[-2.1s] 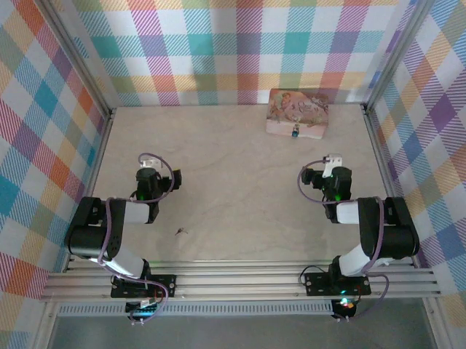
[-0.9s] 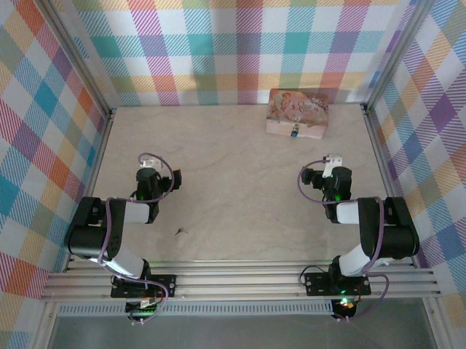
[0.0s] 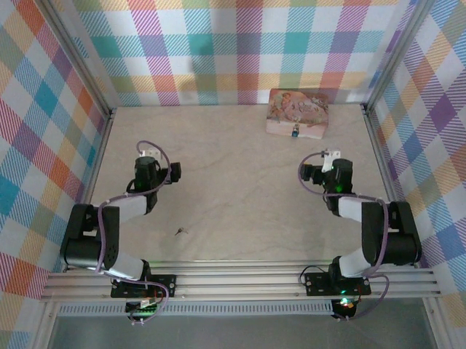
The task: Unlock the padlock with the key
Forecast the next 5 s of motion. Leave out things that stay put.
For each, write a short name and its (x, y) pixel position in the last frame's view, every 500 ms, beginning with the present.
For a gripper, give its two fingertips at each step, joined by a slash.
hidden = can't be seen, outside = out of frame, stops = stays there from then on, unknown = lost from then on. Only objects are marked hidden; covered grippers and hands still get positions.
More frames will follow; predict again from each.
pink illustrated tin box: (297, 113) (297, 113) (297, 113) (288, 123) (280, 132) (275, 138) (272, 144) (268, 148) (261, 148) (243, 150) (223, 152)
small blue padlock: (295, 133) (295, 133) (295, 133) (287, 143) (279, 152) (275, 159) (271, 165) (267, 170) (259, 170) (243, 172) (226, 174)
robot's left gripper: (149, 165)/(174, 164) (159, 158)/(180, 151) (191, 164)/(209, 159) (194, 168)/(212, 163) (194, 171)/(212, 166) (193, 172)/(210, 167) (209, 151)/(225, 144) (225, 147)/(238, 139) (230, 148)/(241, 141) (206, 152)/(216, 146) (185, 159)/(195, 151)
robot's right gripper: (306, 164)/(330, 163) (303, 114)/(321, 117) (275, 114)/(292, 114) (274, 121)/(288, 119) (262, 138)/(273, 135) (247, 161)/(259, 158) (269, 140)/(287, 144) (287, 142)/(305, 149) (277, 145)/(292, 152) (252, 152)/(267, 157) (232, 149)/(247, 153)

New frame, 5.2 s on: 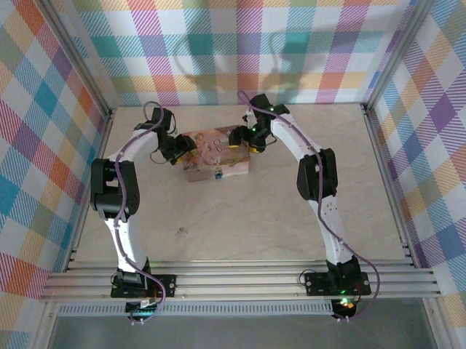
small keys on a ring: (181, 231) (181, 231) (181, 231) (181, 231) (181, 231) (182, 230) (182, 230) (182, 230) (182, 229) (184, 227) (188, 222)
robot's left gripper: (184, 159)/(195, 151) (170, 161)/(185, 151) (155, 194)/(171, 183) (172, 228)/(184, 221) (178, 232)/(185, 228) (181, 233)/(184, 231) (185, 222)/(185, 222) (177, 224)/(186, 220) (179, 228)/(183, 227) (184, 224)/(185, 224) (188, 216)/(191, 215)
robot's right gripper: (230, 147)/(246, 151) (235, 139)/(253, 142) (247, 151)/(265, 153) (228, 184)/(245, 182) (220, 187)/(237, 185) (219, 189)/(236, 186) (223, 192)/(241, 189) stops

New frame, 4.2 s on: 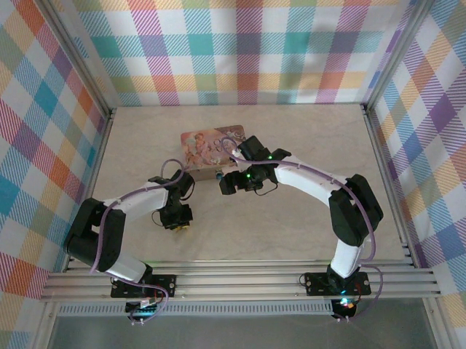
small keys on a ring: (182, 229) (186, 225) (189, 221) (194, 214) (203, 196) (212, 178) (218, 168) stops
robot's left gripper: (180, 227)/(184, 226) (187, 221)/(187, 221) (186, 215)/(192, 214) (188, 214)/(196, 213) (192, 211)/(193, 211) (203, 180)/(203, 180) (218, 163)/(219, 163) (219, 163)/(219, 163) (217, 166)/(218, 166) (213, 163)/(215, 162) (209, 154)/(216, 156)
robot's right gripper: (223, 191)/(240, 188) (223, 191)/(241, 188) (224, 193)/(242, 189) (225, 193)/(242, 190) (225, 194)/(242, 191) (226, 190)/(233, 188) (221, 183)/(229, 176) (221, 176)/(228, 170) (223, 173)/(223, 173) (220, 172)/(220, 172) (226, 169)/(226, 169)

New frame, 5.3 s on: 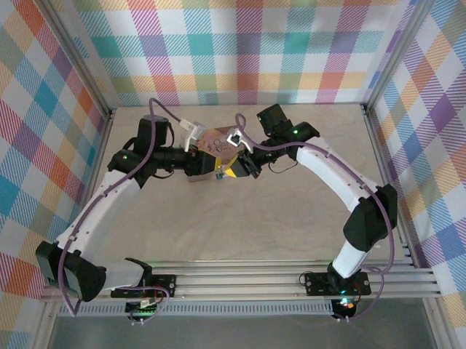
small keys on a ring: (222, 167) (226, 174) (225, 175) (219, 164) (220, 154) (226, 149) (228, 148) (224, 151) (222, 149) (225, 137) (227, 125)
robot's left gripper: (216, 159)/(220, 162) (224, 168)/(227, 171) (226, 173)/(226, 174) (213, 167)/(213, 167) (219, 149)/(220, 149) (223, 147)/(223, 147) (227, 148)/(227, 148) (222, 149)/(228, 154) (210, 149)/(220, 152) (217, 132)/(221, 128) (223, 127)/(225, 123)
robot's right gripper: (227, 173)/(227, 172) (230, 179)/(230, 179) (231, 177)/(231, 176) (235, 151)/(242, 152) (232, 144)/(239, 152) (226, 140)/(231, 148) (224, 144)/(225, 147) (221, 141)/(222, 141) (229, 113)/(229, 113) (226, 109)/(226, 109) (224, 111)/(224, 111)

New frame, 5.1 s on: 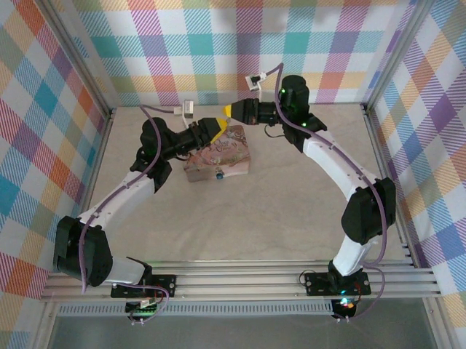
small keys on a ring: (228, 122) (229, 121) (230, 122) (229, 124) (229, 127) (228, 132) (227, 137) (226, 140) (226, 142) stops
robot's left gripper: (225, 127)/(226, 123) (230, 122)/(231, 121) (230, 126)/(230, 126) (229, 126)/(229, 126) (225, 131)/(225, 131) (223, 139)/(223, 139) (226, 141)/(226, 141) (222, 141)/(222, 142) (221, 141)/(221, 142) (222, 149)/(222, 149) (221, 149)/(221, 149)
robot's right gripper: (223, 111)/(223, 111) (223, 113)/(224, 113) (229, 106)/(232, 109) (233, 106)/(235, 108) (223, 118)/(226, 121) (222, 122)/(226, 129) (228, 126)/(234, 134) (222, 135)/(228, 142) (221, 134)/(227, 142) (220, 133)/(225, 141) (217, 137)/(222, 143)

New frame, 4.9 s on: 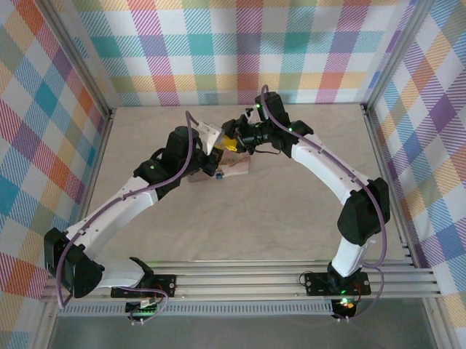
small keys on a ring: (225, 145) (226, 147) (231, 136) (237, 119) (237, 119) (236, 119) (235, 120) (234, 120) (234, 121) (234, 126) (221, 155)
robot's left gripper: (221, 150)/(221, 150) (219, 148)/(219, 148) (217, 149)/(226, 153) (214, 131)/(219, 130) (224, 117)/(225, 115) (233, 121)/(233, 119) (235, 120)/(235, 118) (236, 117)/(236, 117) (234, 117)/(234, 116) (234, 118)/(234, 118) (215, 156)/(215, 156)
robot's right gripper: (218, 135)/(222, 143) (217, 144)/(217, 144) (219, 133)/(219, 133) (232, 109)/(232, 109) (232, 109)/(232, 108) (232, 105)/(232, 105) (232, 107)/(232, 107) (229, 109)/(229, 108) (229, 108)/(229, 108) (229, 108)/(229, 108) (222, 122)/(227, 123)

